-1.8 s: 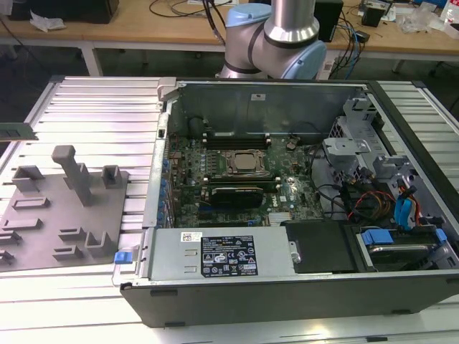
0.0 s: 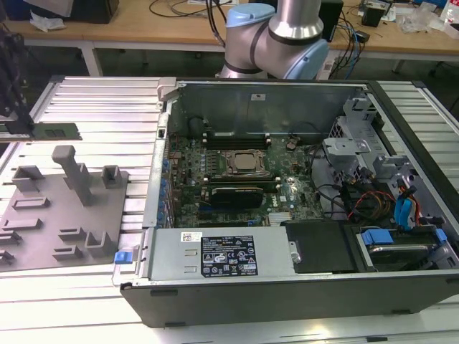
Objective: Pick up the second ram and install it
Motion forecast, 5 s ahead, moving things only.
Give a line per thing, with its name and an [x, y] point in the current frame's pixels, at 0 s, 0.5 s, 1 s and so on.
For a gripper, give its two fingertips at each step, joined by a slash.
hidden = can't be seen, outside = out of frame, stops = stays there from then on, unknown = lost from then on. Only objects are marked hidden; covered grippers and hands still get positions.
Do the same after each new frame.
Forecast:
green RAM stick: [33, 132] [43, 132] [51, 132] [57, 132] [68, 132] [75, 132] [87, 132] [100, 132] [115, 132] [129, 133] [139, 133]
gripper: [23, 129]/[22, 131] [41, 129]/[40, 130] [55, 129]/[54, 130] [63, 129]/[62, 130] [72, 129]/[72, 130] [82, 128]/[81, 130] [90, 128]/[89, 130] [106, 128]/[106, 130] [120, 128]/[120, 129] [132, 128]/[131, 130] [141, 129]/[141, 131]

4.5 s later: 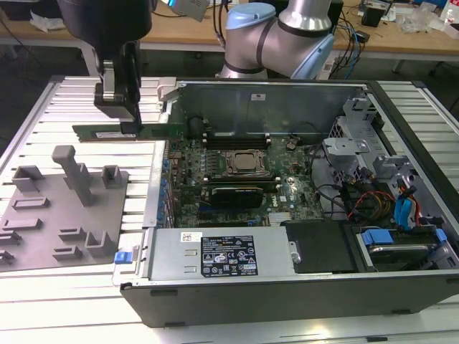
green RAM stick: [129, 133] [139, 133] [149, 133] [159, 131] [167, 131] [175, 130] [185, 130] [201, 129] [211, 128] [218, 127] [223, 126]
gripper: [132, 128]/[131, 130] [141, 129]/[141, 131] [150, 129]/[150, 131] [163, 127]/[163, 129] [172, 127]/[171, 128] [179, 126]/[179, 128] [188, 126]/[188, 127] [205, 125]/[205, 127] [214, 124]/[215, 125] [222, 122]/[222, 124] [226, 122]/[226, 123]

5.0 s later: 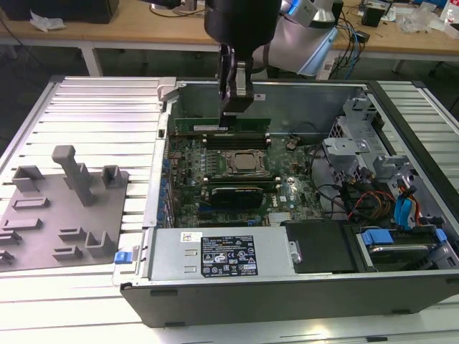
green RAM stick: [223, 126] [230, 126] [235, 126] [238, 127] [244, 126] [251, 125] [257, 124] [262, 125] [266, 126] [270, 127] [270, 127]
gripper: [226, 122]/[226, 123] [232, 121]/[232, 123] [238, 122]/[238, 123] [241, 123]/[241, 124] [250, 121]/[250, 122] [256, 120]/[256, 122] [261, 121]/[261, 122] [266, 120]/[266, 122] [272, 121]/[272, 122] stops

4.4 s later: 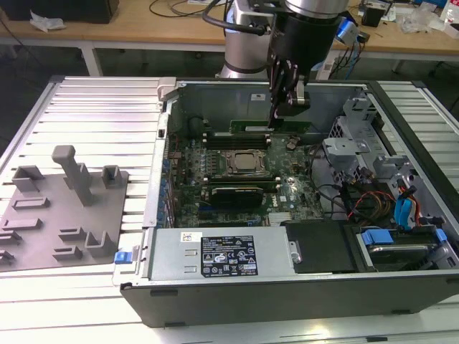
green RAM stick: [270, 127] [270, 127] [270, 127] [270, 128] [269, 131] [269, 134] [268, 137] [265, 142] [263, 147] [260, 152] [257, 158]
gripper: [273, 123]/[273, 124] [273, 124]/[273, 125] [273, 124]/[273, 125] [273, 125]/[273, 126] [272, 129]/[272, 130] [271, 132]/[272, 133] [271, 134]/[271, 136] [270, 138]/[270, 139] [269, 142]/[270, 143] [268, 148]/[268, 150] [261, 156]/[261, 157]

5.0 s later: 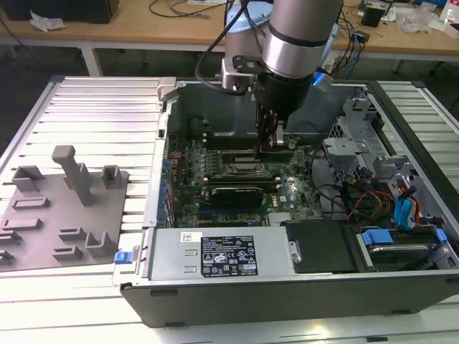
green RAM stick: [257, 158] [254, 161] [251, 165] [248, 169] [245, 173] [244, 175] stops
gripper: [261, 156]/[261, 157] [251, 168]/[251, 170] [251, 170]/[251, 172] [249, 172]/[249, 174] [246, 173]/[246, 174] stops

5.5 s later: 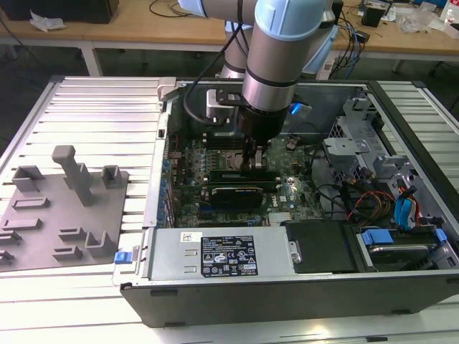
gripper: [245, 174]/[245, 176] [245, 175]/[245, 176] [245, 176]/[245, 177] [245, 176]/[245, 178] [245, 174]/[245, 178] [245, 166]/[246, 169] [246, 163]/[246, 163] [254, 164]/[254, 164] [266, 170]/[266, 170] [266, 174]/[266, 174] [261, 174]/[262, 174]

